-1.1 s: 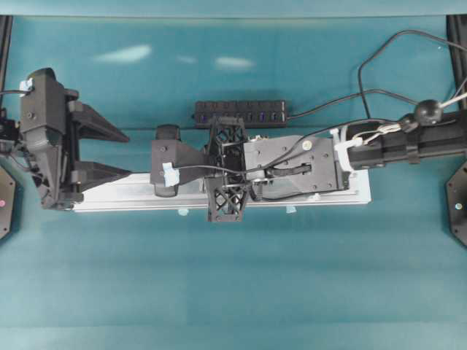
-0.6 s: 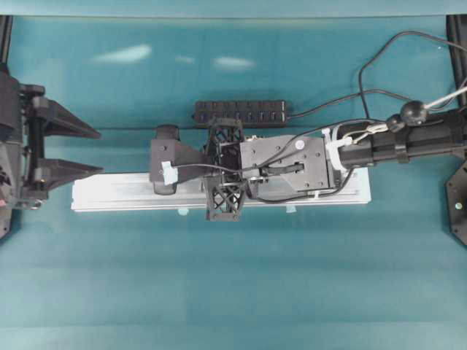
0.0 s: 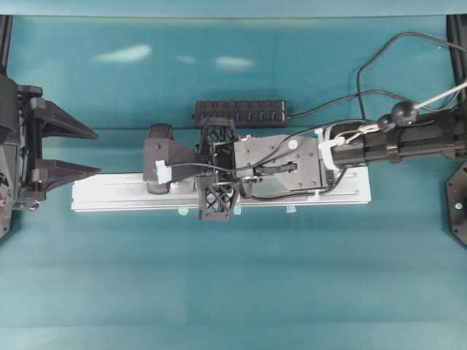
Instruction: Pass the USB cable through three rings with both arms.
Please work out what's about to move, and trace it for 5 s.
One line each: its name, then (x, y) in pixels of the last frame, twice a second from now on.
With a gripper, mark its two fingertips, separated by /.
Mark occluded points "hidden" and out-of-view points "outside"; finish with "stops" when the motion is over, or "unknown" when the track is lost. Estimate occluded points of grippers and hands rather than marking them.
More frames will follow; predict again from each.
robot's left gripper: (96, 133)/(98, 172) (95, 134)/(97, 172) (95, 134)/(97, 172) (95, 138)/(97, 175) (120, 152)/(124, 185) (140, 159)/(143, 192) (163, 159)/(166, 191) (161, 161)/(164, 192) (162, 172)/(163, 182) (162, 172)/(163, 182) (157, 172)/(158, 182)
robot's right gripper: (197, 174)/(197, 173) (186, 174)/(186, 173) (184, 177)/(184, 176) (177, 178)/(177, 177) (176, 177)/(176, 176) (176, 178)/(176, 176) (176, 178)/(176, 177) (175, 178)/(175, 177) (175, 178)/(175, 177) (176, 179)/(176, 177) (174, 202)/(175, 153)

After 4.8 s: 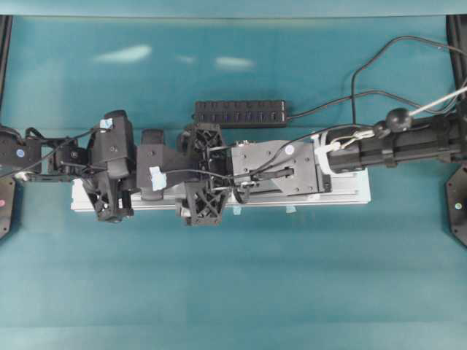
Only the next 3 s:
robot's left gripper: (160, 172)/(161, 181) (155, 175)/(156, 185) (144, 176)/(145, 186) (136, 175)/(137, 185) (137, 171)/(137, 181) stops
robot's right gripper: (176, 195)/(176, 166) (173, 196)/(175, 148) (193, 190)/(195, 142) (205, 189)/(207, 140) (210, 188)/(212, 138) (209, 188)/(211, 138) (207, 190)/(211, 140)

